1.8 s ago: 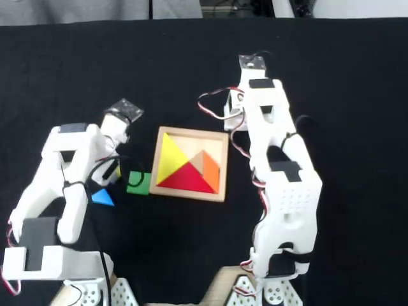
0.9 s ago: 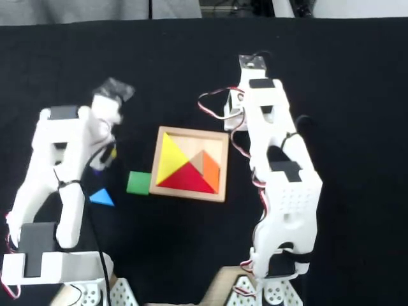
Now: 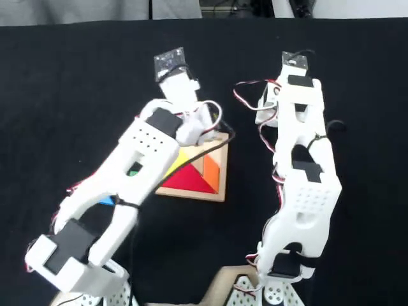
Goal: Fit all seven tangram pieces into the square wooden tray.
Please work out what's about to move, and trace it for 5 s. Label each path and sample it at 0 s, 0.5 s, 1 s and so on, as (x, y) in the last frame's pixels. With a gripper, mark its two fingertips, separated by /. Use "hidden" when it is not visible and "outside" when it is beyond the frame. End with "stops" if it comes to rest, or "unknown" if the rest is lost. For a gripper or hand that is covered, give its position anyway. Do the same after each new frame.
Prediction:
left gripper: (199, 138)/(214, 131) (203, 146)/(218, 138) (204, 148)/(218, 139) (203, 149)/(218, 140) (199, 150)/(219, 140) (150, 155)/(170, 146) (102, 160)/(121, 152) (54, 165)/(72, 157) (50, 199)/(62, 189) (42, 220)/(54, 209) (42, 226)/(54, 216)
right gripper: (265, 117)/(286, 121) (265, 117)/(286, 120) (265, 117)/(286, 120) (265, 117)/(286, 120) (265, 117)/(286, 120) (261, 117)/(281, 120) (256, 118)/(277, 120) (251, 119)/(272, 120) (205, 125)/(226, 118) (150, 157)/(166, 140) (133, 187)/(140, 165)

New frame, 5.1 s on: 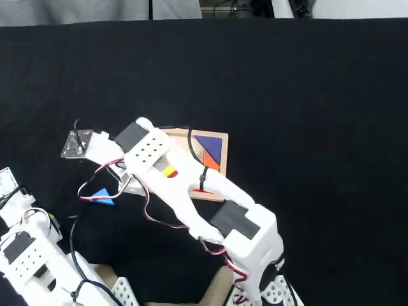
left gripper: (42, 226)/(54, 216) (42, 226)/(54, 216) (42, 226)/(54, 216) (42, 226)/(54, 216) (42, 226)/(54, 216) (42, 226)/(54, 216) (42, 226)/(54, 216) (42, 226)/(54, 216) (42, 226)/(54, 216) (42, 226)/(54, 216) (47, 217)/(59, 210)
right gripper: (133, 191)/(140, 168) (136, 194)/(142, 172) (129, 184)/(136, 163) (148, 158)/(160, 142) (170, 140)/(187, 127) (184, 146)/(201, 135) (183, 150)/(201, 139) (183, 152)/(202, 139) (178, 134)/(199, 122) (181, 138)/(200, 127) (199, 130)/(218, 121)

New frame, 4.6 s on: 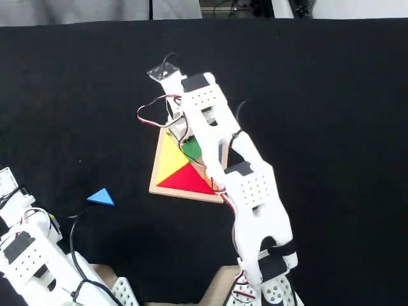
small blue triangle piece: (102, 198) (102, 198) (102, 198) (102, 198) (102, 198) (102, 198) (103, 194) (108, 189) (122, 189) (122, 189) hidden
left gripper: (42, 226)/(54, 216) (48, 215)/(61, 208) (54, 204)/(68, 201) (68, 198)/(82, 203) (83, 193)/(97, 202) (84, 196)/(96, 205) (83, 194)/(94, 201) (90, 183)/(100, 187) (113, 174)/(126, 178) (125, 181)/(147, 190) (119, 187)/(140, 202)
right gripper: (182, 140)/(201, 129) (203, 127)/(222, 119) (224, 115)/(243, 109) (234, 137)/(252, 130) (232, 164)/(250, 158) (232, 168)/(250, 163) stops

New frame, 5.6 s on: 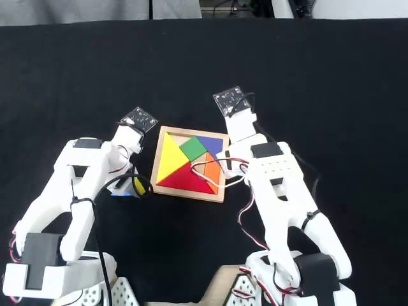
small blue triangle piece: (122, 189) hidden hidden hidden hidden hidden (216, 171) (246, 184) stops
left gripper: (121, 180)/(144, 194) (119, 186)/(140, 205) (119, 186)/(133, 201) (119, 186)/(133, 201) (119, 187)/(132, 200) (124, 182)/(134, 195) (144, 153)/(149, 163) (144, 139)/(148, 150) (100, 154)/(108, 162) (95, 174)/(104, 179) (90, 194)/(99, 196)
right gripper: (231, 170)/(249, 164) (231, 170)/(249, 164) (231, 170)/(249, 164) (231, 170)/(249, 164) (231, 170)/(249, 164) (233, 169)/(251, 164) (244, 165)/(262, 162) (259, 161)/(278, 161) (254, 167)/(273, 163) (247, 175)/(266, 167) (240, 183)/(259, 172)

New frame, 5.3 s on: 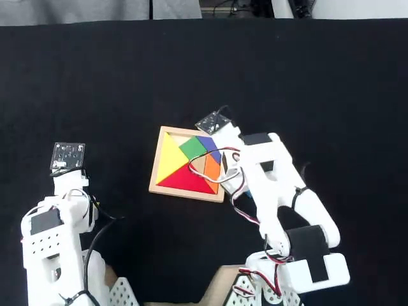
small blue triangle piece: (246, 184) (247, 184) (250, 184) hidden hidden hidden hidden hidden hidden (180, 138) (180, 138)
left gripper: (87, 205)/(96, 206) (87, 205)/(98, 206) (87, 205)/(98, 206) (87, 205)/(98, 206) (87, 205)/(98, 206) (87, 205)/(98, 206) (87, 205)/(98, 206) (87, 205)/(98, 206) (87, 205)/(98, 206) (87, 205)/(98, 206) (76, 180)/(88, 179)
right gripper: (236, 188)/(254, 174) (238, 187)/(255, 176) (240, 185)/(254, 176) (240, 179)/(251, 168) (240, 173)/(248, 159) (232, 164)/(238, 149) (194, 148)/(198, 132) (178, 142)/(182, 126) (177, 143)/(182, 127) (180, 131)/(187, 114) (207, 128)/(218, 115)

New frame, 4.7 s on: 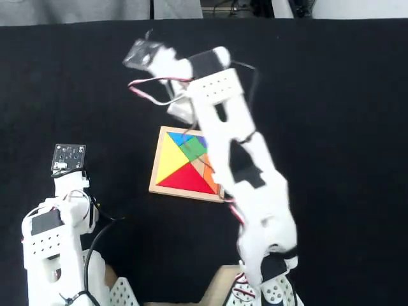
left gripper: (87, 205)/(98, 206) (68, 163)/(81, 160) (61, 141)/(77, 137) (74, 148)/(92, 147) (86, 156)/(104, 156) (92, 168)/(106, 168) (100, 187)/(110, 186) (103, 198)/(112, 197) stops
right gripper: (181, 122)/(189, 105) (225, 132)/(236, 121) (251, 139)/(264, 133) (251, 145)/(261, 142) (248, 151)/(256, 149) (241, 169)/(249, 166) (240, 196)/(247, 193) (240, 205)/(248, 202) stops

